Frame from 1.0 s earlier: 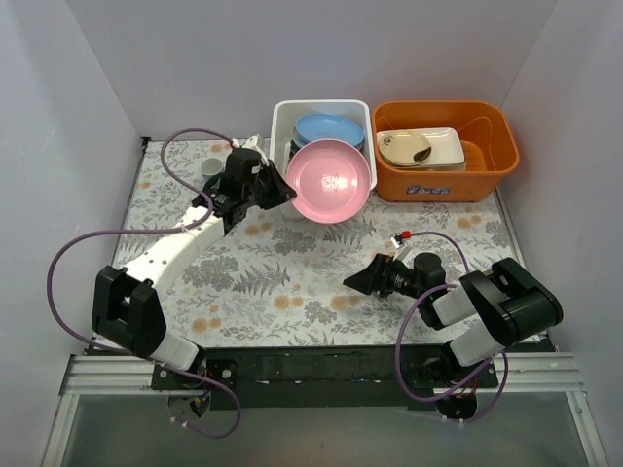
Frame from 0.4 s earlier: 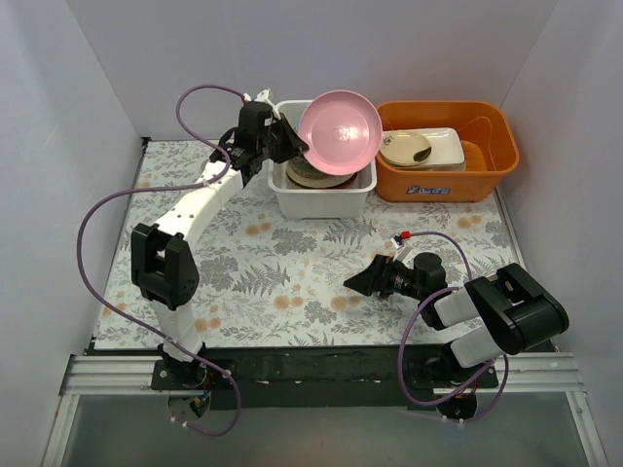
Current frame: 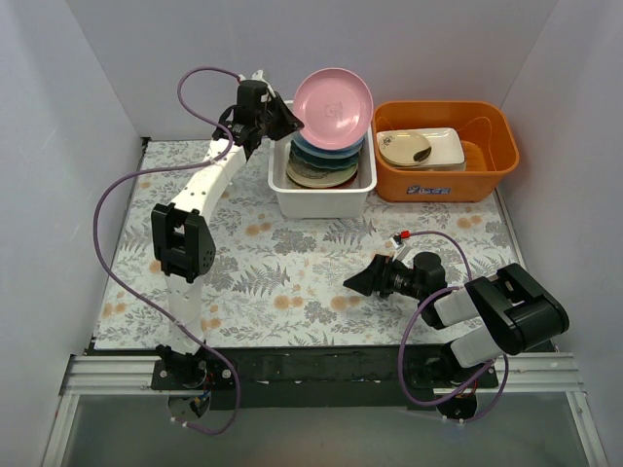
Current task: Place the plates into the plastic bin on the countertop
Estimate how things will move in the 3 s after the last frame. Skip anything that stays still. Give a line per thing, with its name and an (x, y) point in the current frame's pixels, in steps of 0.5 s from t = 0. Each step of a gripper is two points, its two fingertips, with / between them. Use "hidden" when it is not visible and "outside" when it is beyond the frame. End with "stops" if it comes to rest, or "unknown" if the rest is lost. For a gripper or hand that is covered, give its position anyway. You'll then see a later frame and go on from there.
pink plate: (333, 109) (326, 118) (329, 128) stops
robot's left gripper: (299, 125)/(301, 124) (295, 126)/(297, 125) (288, 137)/(309, 124) (281, 139)/(306, 123) (280, 152)/(304, 138) (283, 164)/(311, 155) (260, 212)/(290, 201)
robot's right gripper: (345, 281)/(359, 280) (345, 281)/(359, 280) (345, 281)/(359, 280) (345, 280)/(359, 280) (351, 280)/(368, 279) (366, 269)/(390, 268) (380, 269)/(408, 268)

